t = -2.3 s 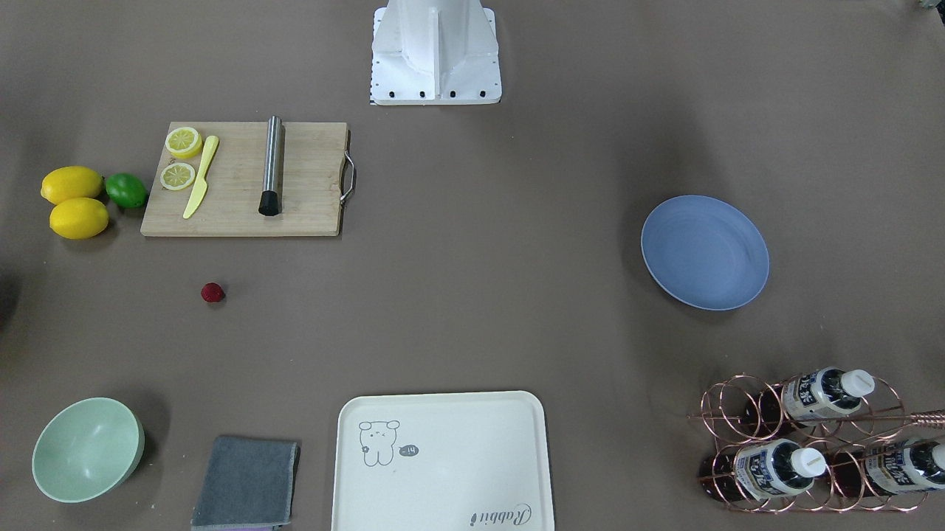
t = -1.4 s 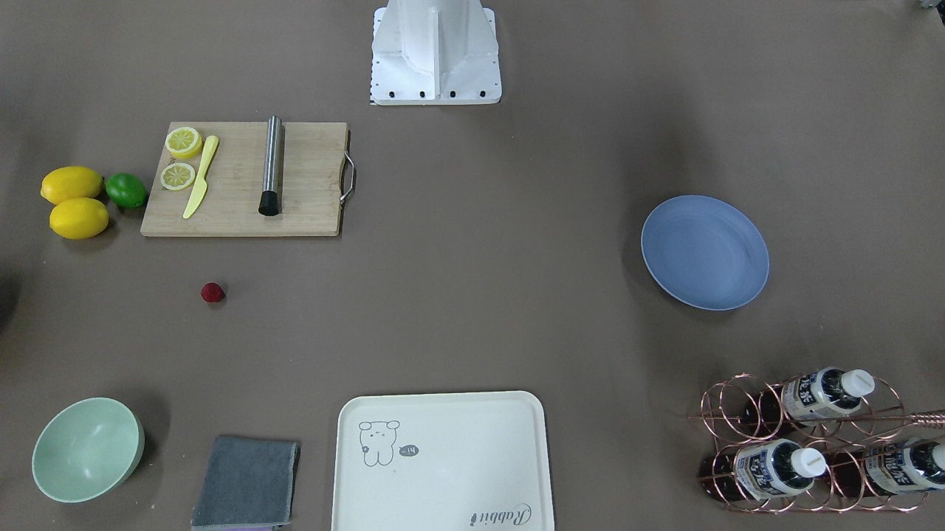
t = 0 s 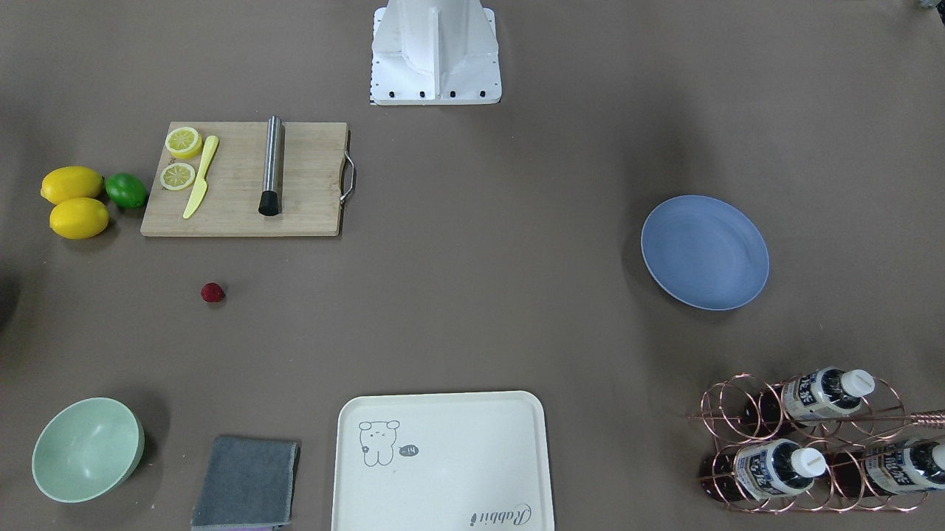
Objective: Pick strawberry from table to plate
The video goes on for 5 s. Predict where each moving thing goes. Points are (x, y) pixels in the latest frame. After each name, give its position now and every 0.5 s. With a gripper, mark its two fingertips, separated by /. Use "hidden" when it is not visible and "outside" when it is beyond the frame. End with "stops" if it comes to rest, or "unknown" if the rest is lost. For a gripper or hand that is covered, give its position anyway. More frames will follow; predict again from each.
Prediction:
robot's left gripper: outside outside outside outside outside (869, 228)/(821, 211) (781, 241)/(738, 224) (782, 247)/(741, 232) (784, 250)/(745, 235) (765, 251)/(744, 243) (759, 252)/(740, 245)
robot's right gripper: outside outside outside outside outside outside outside outside (40, 238)/outside (58, 244)/(2, 241) (62, 244)/(7, 240)

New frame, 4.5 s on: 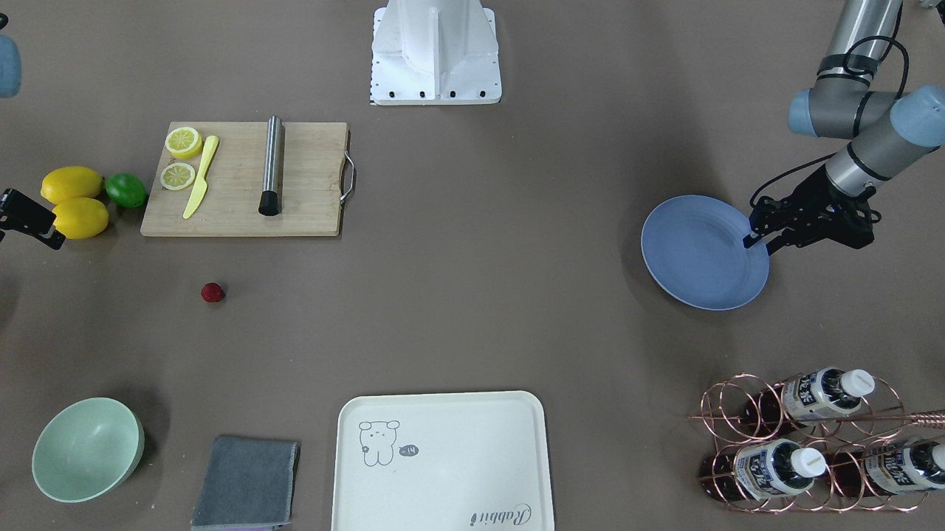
blue plate: (704, 252) (704, 252) (678, 236) (644, 229) (608, 224) (566, 224) (527, 222) (496, 213) (465, 204) (447, 208) (434, 215)
red strawberry: (213, 294) (213, 294) (213, 294) (213, 294) (213, 294) (213, 294) (214, 293) (219, 289) (223, 285) (257, 267) (301, 242)
robot's left gripper: (765, 252)/(744, 244) (759, 252)/(740, 245) (735, 244)/(733, 243) (702, 237)/(700, 236) (668, 230)/(666, 230) (608, 229)/(606, 229) (599, 226)/(597, 225) (582, 218)/(580, 218) (535, 207)/(533, 206) (493, 209)/(492, 209) (536, 238)/(503, 236)
robot's right gripper: (59, 244)/(2, 241) (63, 244)/(7, 240) (80, 248)/(23, 244) (118, 269)/(61, 266) (199, 282)/(143, 278) (229, 288)/(175, 286) (232, 293)/(182, 291) (224, 294)/(205, 293) (235, 286)/(216, 286) (252, 285)/(233, 285) (316, 243)/(297, 243)

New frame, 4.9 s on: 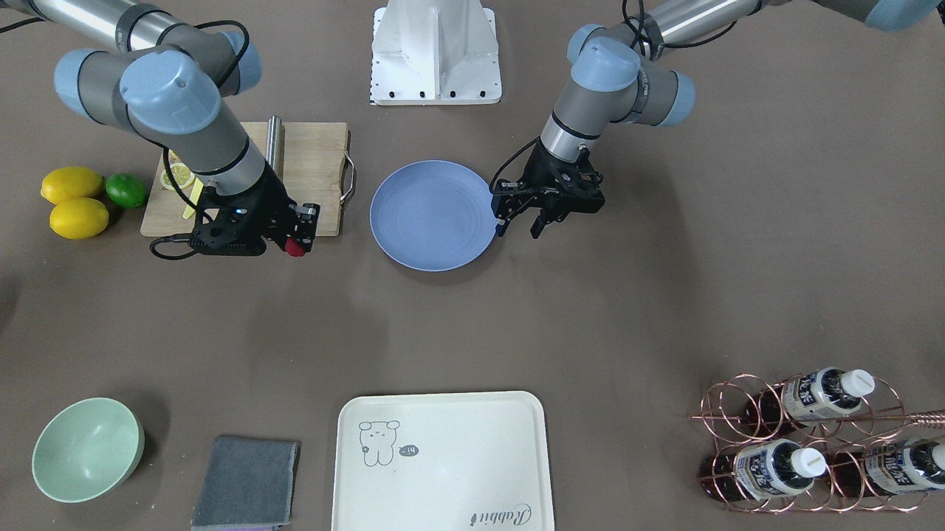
red strawberry: (294, 246) (351, 216) (406, 190) (419, 206) (430, 220) stops
robot's left gripper: (529, 236)/(501, 234) (595, 253)/(546, 247) (681, 268)/(629, 260) (745, 262)/(693, 252) (788, 254)/(735, 242) (797, 250)/(745, 239) (834, 233)/(782, 220) outside/(913, 209) outside outside outside
robot's right gripper: (306, 251)/(288, 250) (378, 206)/(360, 205) (416, 195)/(398, 194) (429, 212)/(412, 212) (441, 223)/(422, 223) (450, 206)/(399, 204) (291, 216)/(231, 211) (51, 227)/outside outside outside outside

